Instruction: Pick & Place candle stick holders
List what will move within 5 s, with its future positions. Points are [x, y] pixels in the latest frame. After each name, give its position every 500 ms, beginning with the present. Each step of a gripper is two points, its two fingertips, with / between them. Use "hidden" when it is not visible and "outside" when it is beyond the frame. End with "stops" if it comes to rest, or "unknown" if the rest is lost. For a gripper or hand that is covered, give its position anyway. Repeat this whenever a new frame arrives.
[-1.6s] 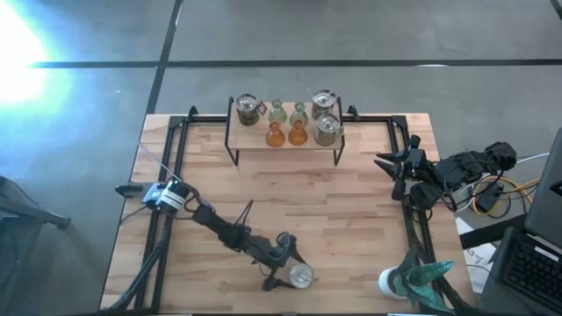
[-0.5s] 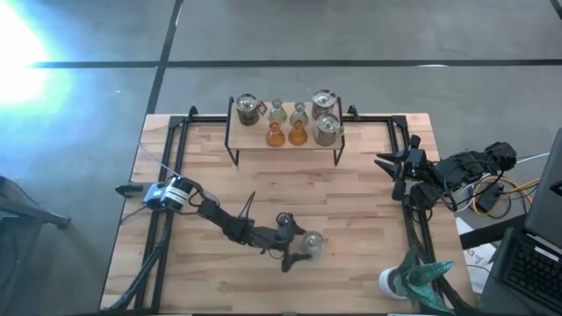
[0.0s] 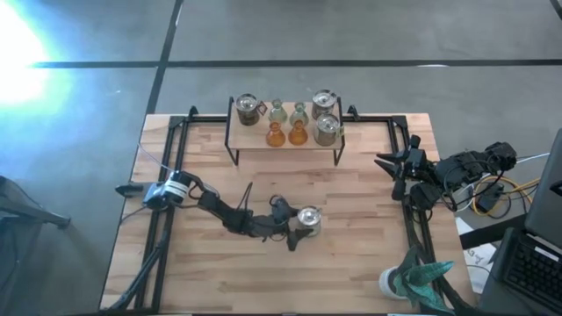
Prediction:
clear glass candle holder with metal top: [309, 220] [293, 202] [278, 184] [262, 167] [255, 153] [250, 139] [247, 131] stops
robot's left gripper: [305, 214]/[312, 229] [293, 191]/[303, 207] [275, 177]/[286, 191] [256, 160]/[269, 173] [244, 135]/[258, 147] [239, 124]/[254, 135] stops

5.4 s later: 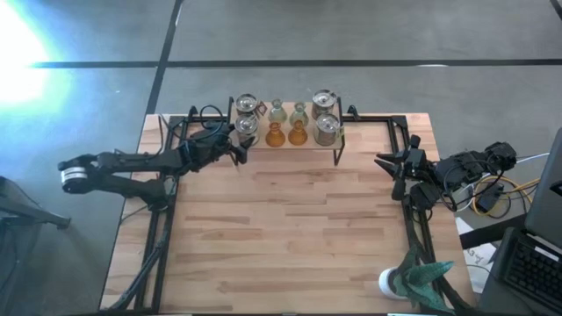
robot's left gripper: [238, 122]/[253, 134] [233, 123]/[249, 134] [232, 128]/[245, 142] [229, 144]/[223, 167] [232, 146]/[234, 171] [223, 146]/[223, 171] [215, 153]/[216, 169] [206, 159]/[207, 173] [216, 172]/[217, 186] [221, 176]/[221, 188] [221, 177]/[221, 188]

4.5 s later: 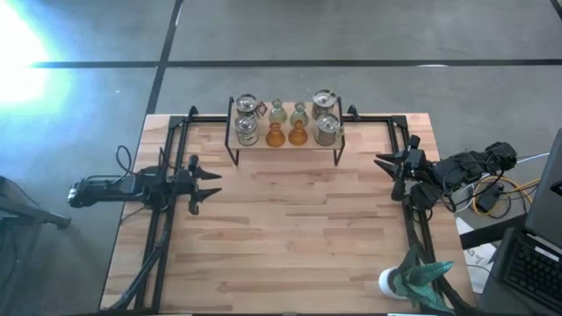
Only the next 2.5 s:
robot's right gripper: [374, 161]/[376, 157] [374, 161]/[376, 157] [375, 158]/[376, 154] [366, 191]/[364, 186] [358, 187]/[357, 182] [355, 188]/[354, 184]

